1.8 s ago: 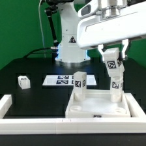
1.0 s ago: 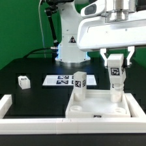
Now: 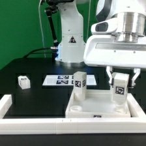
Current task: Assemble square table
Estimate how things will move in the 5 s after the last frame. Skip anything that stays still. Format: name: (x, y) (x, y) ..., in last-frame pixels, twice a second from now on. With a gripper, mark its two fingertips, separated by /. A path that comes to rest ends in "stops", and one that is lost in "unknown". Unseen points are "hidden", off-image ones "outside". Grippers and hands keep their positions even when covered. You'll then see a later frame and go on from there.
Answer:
white table leg: (120, 90) (122, 93) (124, 96) (125, 97) stops
white square tabletop: (98, 106) (99, 106) (101, 107) (102, 108) stops
white table leg: (80, 86) (80, 87) (80, 87) (80, 88) stops
gripper: (116, 85)/(128, 87) (117, 88)/(129, 89) (117, 92)/(129, 94) (122, 94)/(134, 95) (118, 94)/(134, 95) (113, 93)/(140, 95) (112, 90)/(139, 92) (110, 86)/(138, 88) (105, 80)/(134, 84) (112, 80)/(141, 83) (112, 88)/(140, 89)

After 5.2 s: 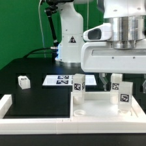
white table leg: (125, 98) (125, 98) (124, 98) (126, 98) (129, 99) (129, 99) (129, 99) (128, 99) (126, 98) (125, 98) (127, 98)
gripper: (111, 90)/(139, 91) (117, 90)/(131, 91) (116, 90)/(125, 93) (117, 89)/(120, 93) (123, 87)/(126, 93) (115, 86)/(130, 95) (120, 85)/(145, 92) (115, 90)/(142, 94) (123, 91)/(133, 94) (125, 91)/(131, 94) (132, 92)/(133, 96)

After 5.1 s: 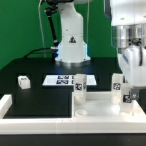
gripper: (131, 92)/(133, 96) (118, 89)/(138, 97) (117, 89)/(144, 94) (124, 91)/(136, 93) (124, 91)/(134, 94) (126, 91)/(128, 95) (124, 90)/(135, 97) (121, 90)/(142, 96) (113, 92)/(141, 94) (120, 93)/(132, 94) (121, 92)/(129, 96)

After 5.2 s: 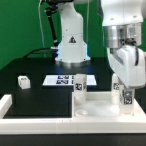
gripper: (124, 92)/(127, 96) (128, 91)/(130, 97) (121, 90)/(140, 97) (113, 93)/(140, 97) (120, 94)/(131, 96) (120, 93)/(125, 98) (124, 93)/(124, 97) (122, 91)/(135, 99) (116, 92)/(141, 97) (121, 92)/(138, 95) (122, 92)/(131, 96)

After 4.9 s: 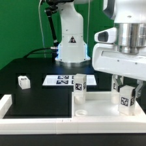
gripper: (123, 92)/(133, 95) (128, 92)/(130, 96) (129, 91)/(129, 99) (122, 94)/(138, 100) (113, 95)/(141, 97) (120, 95)/(133, 97) (119, 95)/(128, 98) (123, 93)/(125, 97) (123, 92)/(125, 99) (119, 92)/(137, 100) (114, 94)/(142, 97)

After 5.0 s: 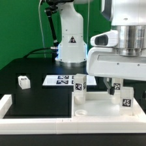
gripper: (114, 94)/(142, 97) (116, 96)/(136, 98) (120, 96)/(131, 98) (122, 95)/(126, 98) (124, 94)/(124, 98) (124, 93)/(121, 100) (123, 77)/(120, 84) (123, 78)/(120, 84) (101, 67)/(104, 71) (91, 66)/(101, 68) (58, 67)/(76, 66)

